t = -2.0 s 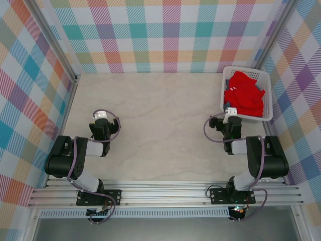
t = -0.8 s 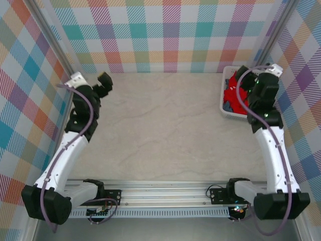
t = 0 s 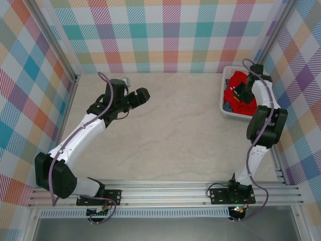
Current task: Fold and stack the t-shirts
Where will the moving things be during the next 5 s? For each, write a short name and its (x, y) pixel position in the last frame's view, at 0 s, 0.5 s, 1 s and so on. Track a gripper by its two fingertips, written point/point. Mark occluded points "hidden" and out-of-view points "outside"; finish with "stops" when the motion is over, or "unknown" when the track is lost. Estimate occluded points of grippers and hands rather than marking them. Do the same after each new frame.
red t-shirt: (244, 95) (240, 86) (205, 99) (170, 112) (163, 114) (158, 112) (147, 115) (144, 116) (143, 115) (143, 92) (146, 118)
robot's left gripper: (136, 100)/(147, 94) (130, 101)/(142, 95) (103, 103)/(117, 94) (118, 128)/(129, 121) (134, 147)/(144, 144) (122, 127)/(122, 127) (107, 120)/(107, 120) (106, 121)/(106, 120) (106, 115)/(106, 115) (104, 84)/(104, 84) (99, 120)/(100, 119)
robot's right gripper: (237, 98)/(237, 98) (226, 43)/(226, 43) (156, 73)/(156, 73) (141, 126)/(150, 128) (184, 119)/(192, 123) (186, 122)/(190, 124) (185, 107)/(185, 107) (172, 124)/(180, 128) (174, 116)/(174, 116) (188, 75)/(188, 75) (183, 94)/(183, 94)

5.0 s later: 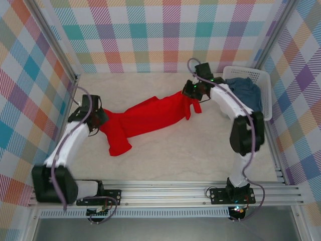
red t-shirt: (146, 118) (146, 119) (147, 120) (147, 120) (149, 113) (147, 103) (146, 104) (144, 104) (144, 108) (146, 115) (148, 123)
robot's left gripper: (99, 119)/(99, 119) (96, 129)/(106, 124) (120, 148)/(130, 147) (126, 141)/(126, 141) (82, 95)/(82, 95) (69, 94)/(69, 94) (85, 104)/(85, 104) (74, 91)/(74, 91) (63, 101)/(63, 101) (87, 106)/(87, 106) (91, 114)/(91, 114)
robot's right gripper: (183, 93)/(183, 93) (176, 107)/(176, 107) (178, 111)/(178, 111) (180, 110)/(180, 110) (187, 79)/(187, 79) (194, 72)/(194, 72) (180, 75)/(180, 75) (189, 69)/(189, 69) (203, 84)/(203, 84) (183, 91)/(189, 95) (183, 143)/(189, 145)

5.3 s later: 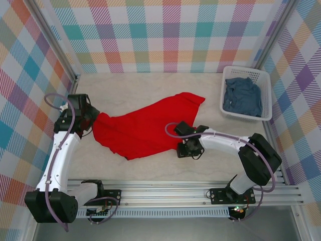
red t-shirt: (149, 128) (149, 128) (147, 127) (143, 118) (145, 96) (151, 106) (138, 60) (137, 66) (141, 89) (144, 113) (131, 93)
robot's left gripper: (91, 114)/(91, 114) (91, 114)/(91, 114) (91, 114)/(91, 114) (85, 81)/(85, 81) (53, 51)/(53, 51) (84, 45)/(84, 45) (63, 2)/(63, 2) (91, 106)/(91, 106) (107, 163)/(107, 163) (100, 135)/(100, 135) (51, 68)/(51, 68)
robot's right gripper: (181, 154)/(189, 153) (176, 151)/(182, 149) (181, 149)/(181, 149) (185, 97)/(185, 97) (215, 66)/(215, 66) (199, 61)/(199, 61) (212, 21)/(213, 21) (202, 96)/(202, 96) (198, 143)/(198, 143) (204, 125)/(204, 125) (215, 59)/(215, 59)

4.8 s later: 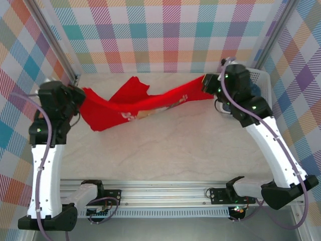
red t-shirt: (135, 103) (125, 77) (131, 101) (132, 61) (129, 104) (147, 119) (148, 114) (145, 97) (149, 76) (151, 73) (151, 97)
robot's left gripper: (79, 91)/(79, 91) (11, 33)/(11, 33) (74, 21)/(74, 21) outside (90, 116)/(90, 116) (108, 157)/(108, 157) (111, 155)/(111, 155) (56, 53)/(56, 53) (76, 6)/(76, 6) outside (77, 113)/(77, 113)
robot's right gripper: (207, 77)/(207, 77) (220, 40)/(220, 40) (194, 45)/(194, 45) (215, 28)/(215, 28) (203, 98)/(203, 98) (210, 136)/(210, 136) (215, 146)/(215, 146) (223, 74)/(223, 74) (221, 44)/(221, 44) (235, 30)/(235, 30) (205, 102)/(205, 102)

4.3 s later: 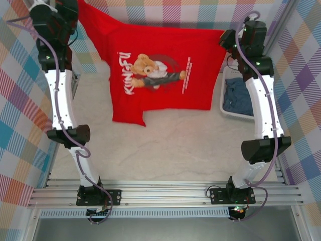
red t-shirt: (151, 64) (151, 87) (151, 111) (153, 121) (155, 122) (155, 123) (155, 123) (155, 123) (154, 123) (153, 124) (151, 124)
robot's left gripper: outside (50, 49)/(50, 48) (99, 163)/(99, 163) (96, 147)/(102, 137) (115, 108)/(121, 104) (122, 107)/(123, 107) (113, 111)/(113, 111) (118, 104)/(125, 102) (125, 108)/(126, 107) (117, 104)/(117, 104) (106, 107)/(106, 107)
robot's right gripper: (226, 35)/(226, 35) (224, 62)/(224, 62) (205, 140)/(205, 140) (215, 146)/(216, 146) (203, 124)/(214, 129) (190, 110)/(197, 113) (186, 106)/(194, 110) (186, 107)/(193, 110) (186, 108)/(193, 111) (188, 110)/(192, 112) (192, 113)/(193, 113)

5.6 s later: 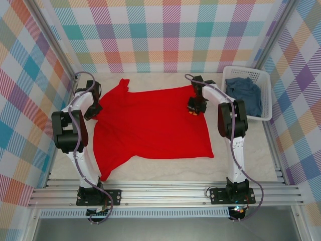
red t-shirt: (148, 126) (148, 126) (148, 126) (149, 128) (146, 128) (143, 130) (149, 129) (152, 122) (151, 120) (150, 118) (147, 113)
robot's left gripper: (87, 118)/(91, 116) (97, 96)/(100, 93) (108, 104)/(110, 102) (111, 99)/(113, 97) (99, 117)/(100, 116) (95, 106)/(98, 102) (116, 99)/(118, 97) (128, 82)/(129, 79) (115, 83)/(119, 77) (116, 111)/(119, 107) (115, 95)/(119, 89)
robot's right gripper: (192, 113)/(194, 114) (186, 99)/(190, 100) (183, 98)/(186, 100) (203, 115)/(205, 116) (192, 111)/(195, 112) (190, 115)/(193, 116) (198, 115)/(201, 117) (197, 107)/(200, 109) (196, 99)/(202, 103) (190, 112)/(195, 115) (186, 101)/(192, 105)

